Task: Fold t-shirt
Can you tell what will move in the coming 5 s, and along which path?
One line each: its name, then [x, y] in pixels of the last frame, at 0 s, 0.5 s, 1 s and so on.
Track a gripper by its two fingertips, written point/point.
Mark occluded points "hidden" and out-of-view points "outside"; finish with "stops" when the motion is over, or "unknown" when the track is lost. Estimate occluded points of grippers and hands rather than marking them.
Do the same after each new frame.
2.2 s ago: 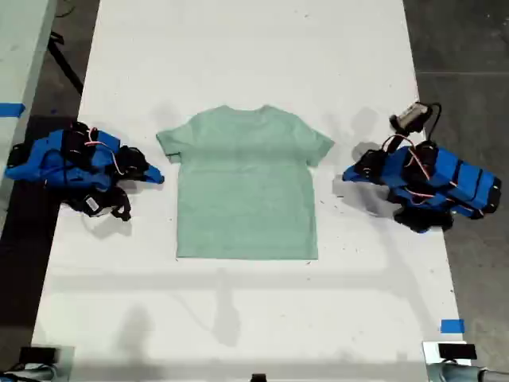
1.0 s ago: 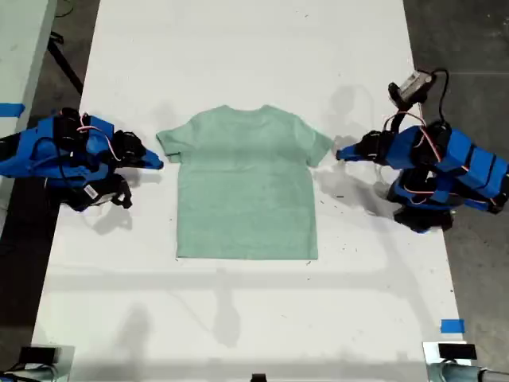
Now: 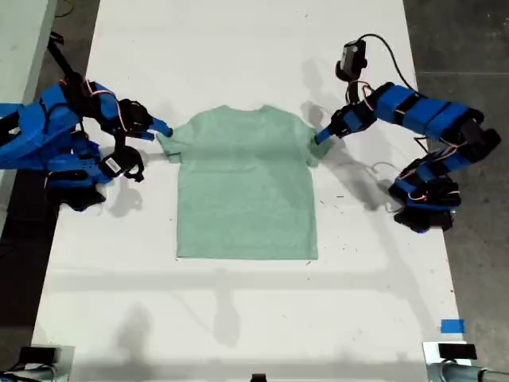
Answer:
green t-shirt: [246, 181] [259, 176] [256, 178] [253, 180] [253, 180] [253, 180] [253, 180] [251, 181] [248, 181] stops
robot's left gripper: [156, 139]/[168, 137] [157, 137]/[169, 135] [158, 139]/[170, 137] [158, 139]/[171, 137] [160, 139]/[173, 136] [167, 137]/[182, 136] [174, 133]/[189, 132] [175, 120]/[175, 120] [217, 122]/[218, 122] [241, 123]/[250, 124] [243, 105]/[261, 109]
robot's right gripper: [339, 135]/[323, 138] [337, 137]/[336, 137] [308, 124]/[307, 124] [262, 151]/[261, 151] [266, 147]/[245, 149] [296, 136]/[280, 138] [314, 143]/[301, 144] [323, 147]/[319, 147] [334, 181]/[320, 184] [353, 210]/[335, 217] [336, 211]/[319, 218]

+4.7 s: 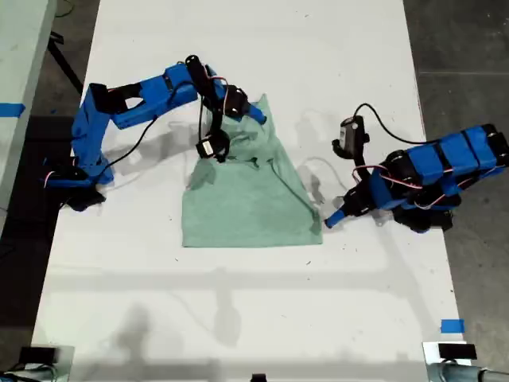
green t-shirt: [246, 182] [246, 182] [248, 181] [243, 179] [237, 177] [231, 175] [235, 174] [239, 175] stops
robot's left gripper: [245, 119]/[263, 122] [230, 117]/[249, 123] [188, 184]/[204, 191] [178, 220]/[195, 227] [181, 225]/[198, 231] [188, 226]/[189, 226] [206, 216]/[207, 216] [247, 229]/[257, 235] [208, 199]/[230, 210] [194, 245]/[214, 255] [221, 236]/[239, 241]
robot's right gripper: [350, 212]/[332, 219] [329, 214]/[312, 221] [314, 216]/[313, 216] [271, 215]/[270, 216] [259, 218]/[243, 226] [276, 201]/[263, 207] [292, 195]/[280, 198] [302, 194]/[292, 197] [311, 205]/[302, 207] [297, 226]/[281, 233] [280, 224]/[261, 230]

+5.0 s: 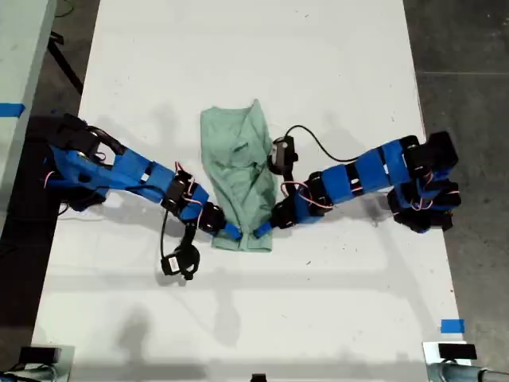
green t-shirt: [240, 175] [241, 182] [241, 192] [246, 181] [247, 168] [247, 166] [247, 166] [247, 166] [247, 166] [247, 165] [248, 162]
robot's left gripper: [221, 236]/[239, 241] [219, 232]/[219, 232] [207, 266]/[207, 266] [233, 181]/[233, 181] [231, 136]/[252, 133] [202, 125]/[209, 123] [167, 156]/[167, 156] [166, 177]/[166, 177] [166, 182]/[166, 182] [162, 185]/[162, 185] [160, 185]/[160, 185]
robot's right gripper: [280, 224]/[261, 230] [275, 224]/[274, 224] [276, 247]/[274, 247] [268, 177]/[267, 177] [281, 129]/[260, 123] [334, 126]/[320, 118] [352, 160]/[349, 157] [333, 169]/[333, 169] [255, 164]/[255, 164] [252, 143]/[252, 143] [288, 110]/[288, 110]

